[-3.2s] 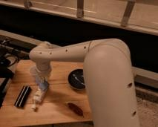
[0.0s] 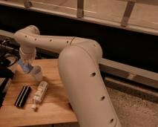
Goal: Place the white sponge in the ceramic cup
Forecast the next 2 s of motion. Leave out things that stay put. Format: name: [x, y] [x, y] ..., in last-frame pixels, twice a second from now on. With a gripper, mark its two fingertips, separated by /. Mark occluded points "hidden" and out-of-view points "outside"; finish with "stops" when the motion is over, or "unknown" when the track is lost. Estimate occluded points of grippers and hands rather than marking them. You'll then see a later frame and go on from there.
pale blue-white sponge: [25, 66] [26, 65] [32, 64] [35, 67] [35, 68]
robot gripper: [25, 65]/[30, 63] [26, 64]/[31, 63] [32, 63]/[37, 62] [35, 65]/[39, 64] [35, 66]/[39, 65]

